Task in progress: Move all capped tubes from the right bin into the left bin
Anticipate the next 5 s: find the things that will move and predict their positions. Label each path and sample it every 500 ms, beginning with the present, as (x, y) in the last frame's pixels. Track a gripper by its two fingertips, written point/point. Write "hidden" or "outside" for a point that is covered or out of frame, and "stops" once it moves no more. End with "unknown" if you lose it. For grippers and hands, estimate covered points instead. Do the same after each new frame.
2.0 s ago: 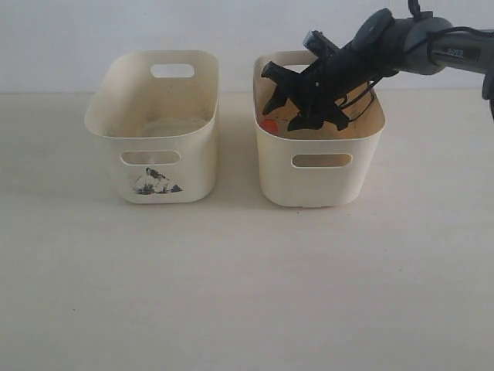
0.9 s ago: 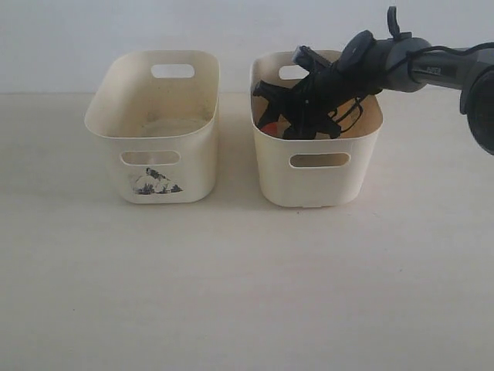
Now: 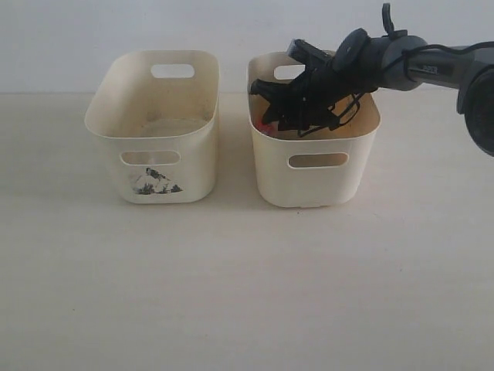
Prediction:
clear tube with orange cap: (274, 136) (269, 139) (269, 140) hidden hidden hidden hidden hidden hidden (315, 135) (323, 130)
plain cream plastic bin: (313, 129) (304, 129) (303, 129) (308, 129) (312, 128) (313, 128) (313, 128) (314, 128) (298, 109) (307, 113) (306, 119)
robot's right gripper: (263, 118)/(281, 126) (247, 117)/(277, 128) (255, 126)/(281, 134) (275, 129)/(290, 132) (268, 99)/(301, 104) (261, 89)/(296, 94) (339, 59)/(377, 57) (357, 109)/(362, 108) (337, 106)/(337, 106) (358, 109)/(358, 109) (340, 90)/(378, 97)

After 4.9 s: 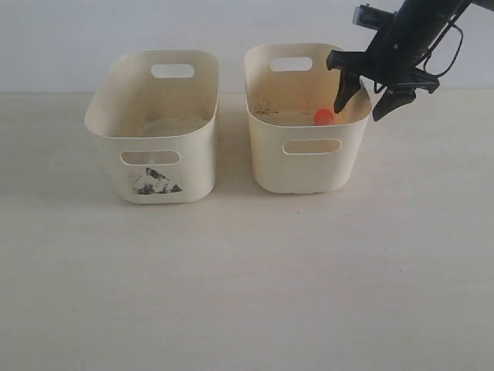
clear tube with orange cap: (323, 130) (323, 130) (323, 130) (323, 130) (323, 130) (323, 130) (331, 130) hidden hidden (334, 128) (335, 128)
plain cream plastic bin: (306, 119) (306, 119) (306, 119) (306, 119) (306, 119) (306, 119) (318, 119) (321, 119) (322, 120) (323, 120) (328, 117)
robot's right gripper: (333, 107)/(370, 114) (308, 34)/(351, 39) (292, 111)/(332, 106) (294, 113)/(332, 104) (285, 100)/(323, 88) (289, 128)/(330, 115) (302, 135)/(342, 123) (307, 147)/(346, 137) (316, 145)/(341, 136) (301, 102)/(332, 89) (313, 108)/(343, 95)

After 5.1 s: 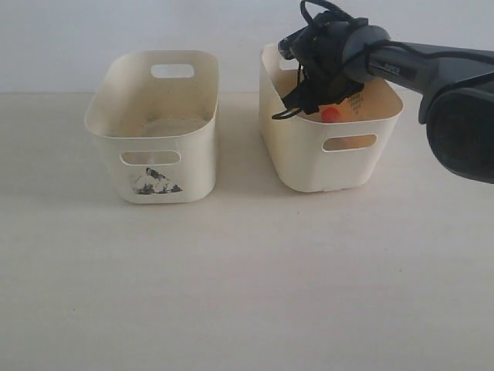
clear tube with orange cap: (335, 128) (334, 128) (332, 129) (334, 129) hidden hidden hidden hidden (343, 103) (326, 66) (221, 65)
plain cream plastic bin: (329, 117) (323, 120) (320, 120) (323, 120) (326, 119) (335, 118) (341, 117) stops
robot's right gripper: (314, 110)/(344, 96) (309, 107)/(340, 95) (300, 122)/(331, 111) (308, 129)/(338, 115) (316, 133)/(345, 117) (323, 135)/(346, 122) (344, 136)/(360, 127) (343, 135)/(359, 127) (334, 107)/(352, 101) (331, 31)/(354, 27) (201, 33)/(226, 38)

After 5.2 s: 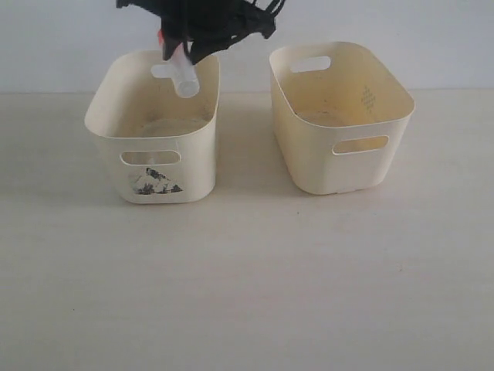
clear tube with orange cap: (178, 65) (147, 90) (148, 131) (156, 132) (161, 125) stops
robot's right gripper: (162, 52)/(188, 57) (129, 86)/(154, 90) (121, 75)/(156, 81) (158, 87)/(161, 88) (117, 69)/(119, 68) outside outside outside/(390, 0) outside outside outside

